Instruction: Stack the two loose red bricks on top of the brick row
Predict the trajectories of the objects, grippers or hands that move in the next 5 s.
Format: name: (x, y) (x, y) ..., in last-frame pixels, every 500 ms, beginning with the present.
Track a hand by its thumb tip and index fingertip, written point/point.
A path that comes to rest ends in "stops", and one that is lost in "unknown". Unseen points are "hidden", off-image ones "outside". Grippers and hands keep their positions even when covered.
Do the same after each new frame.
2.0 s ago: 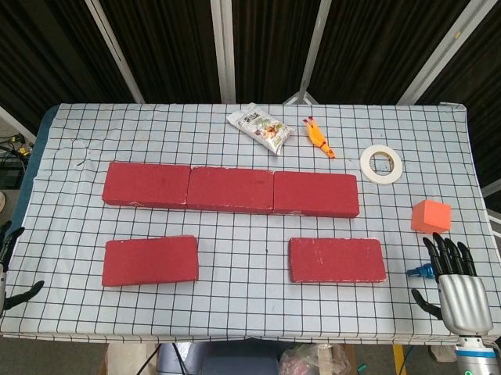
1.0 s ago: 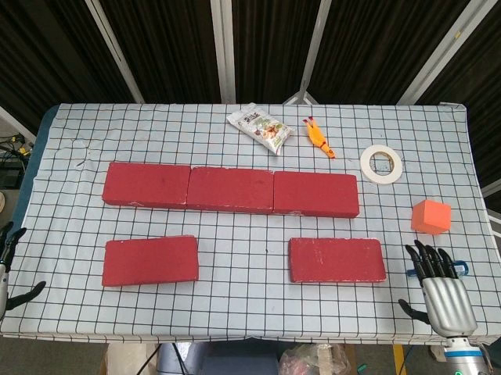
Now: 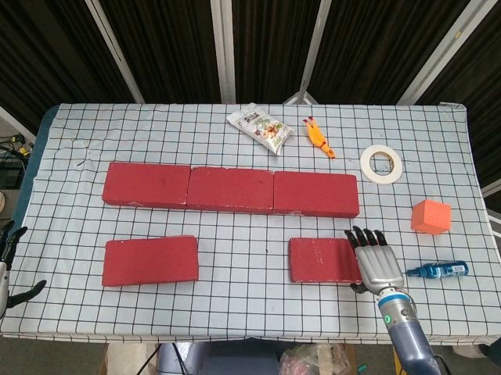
scuffed red brick: (337, 260) (337, 260) (337, 258) (338, 255) (340, 241) (334, 204) (307, 189) (290, 185) (281, 186) stops
left robot hand: (45, 281)/(27, 227) (45, 280)/(27, 227) (46, 280)/(28, 227) (46, 280)/(28, 227) (45, 279)/(27, 226) (41, 277)/(20, 224) (37, 274)/(14, 222) (35, 273)/(12, 221) (31, 272)/(6, 221) (29, 272)/(2, 221) (29, 272)/(2, 221)
right robot hand: (351, 285)/(345, 230) (341, 284)/(335, 230) (336, 281)/(330, 229) (336, 278)/(333, 227) (339, 265)/(335, 212) (330, 228)/(329, 174) (299, 208)/(300, 159) (281, 202)/(283, 154) (272, 202)/(274, 156) stops

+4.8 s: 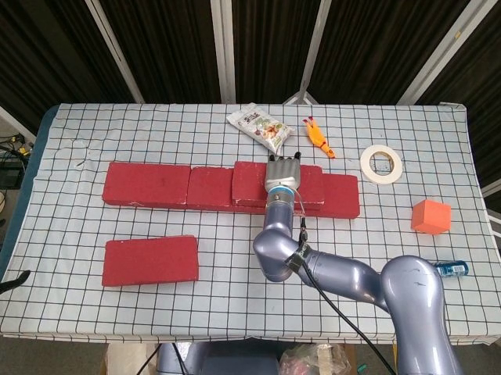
red brick: (150, 261) (150, 261) (150, 261) (150, 261) (150, 261) (150, 261) (150, 261) (150, 261) (151, 258) (152, 250) (152, 218)
left robot hand: (29, 272)/(2, 221) (29, 272)/(2, 221) (34, 271)/(10, 220) (54, 273)/(40, 219) (83, 276)/(79, 220) (110, 284)/(116, 228) (131, 288)/(143, 234) (140, 286)/(153, 235) (142, 282)/(155, 233) (142, 274)/(155, 225) (139, 243)/(156, 191)
right robot hand: (269, 202)/(272, 155) (269, 203)/(272, 156) (284, 207)/(285, 157) (334, 223)/(334, 166) (386, 266)/(397, 208) (395, 285)/(409, 229) (400, 291)/(415, 236) (402, 291)/(417, 236) stops

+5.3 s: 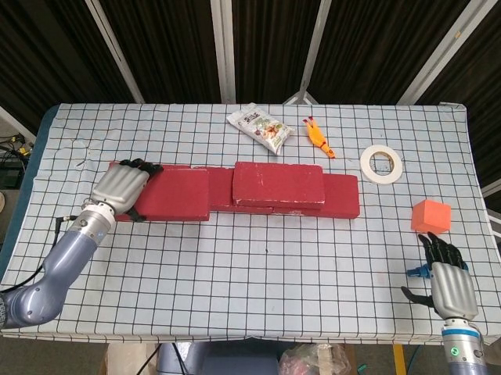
red brick: (157, 195) (166, 182) (173, 179) (180, 178) (185, 179) (187, 180) (189, 181) stops
left robot hand: (144, 219)/(162, 168) (155, 203)/(172, 157) (162, 196)/(180, 153) (168, 195)/(186, 153) (173, 195)/(192, 154) (175, 196)/(194, 155) (178, 197)/(196, 156) stops
right robot hand: (402, 288)/(420, 235) (407, 284)/(427, 233) (415, 281)/(438, 231) (418, 280)/(442, 231) (417, 280)/(442, 230) (418, 280)/(443, 230) stops

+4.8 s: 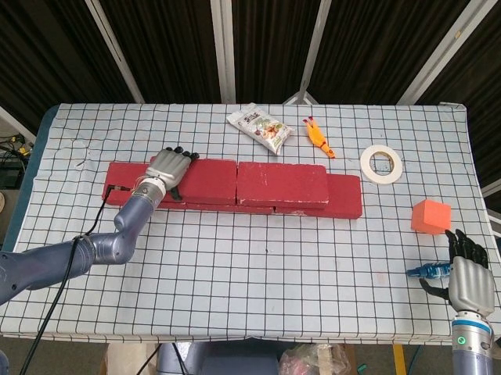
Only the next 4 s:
left robot hand: (182, 198)/(199, 156) (180, 198)/(198, 155) (180, 201)/(200, 156) (145, 202)/(161, 154) (123, 205)/(136, 157) (123, 209)/(136, 165) (130, 213)/(144, 168) (133, 214)/(147, 169) (136, 215)/(149, 170)

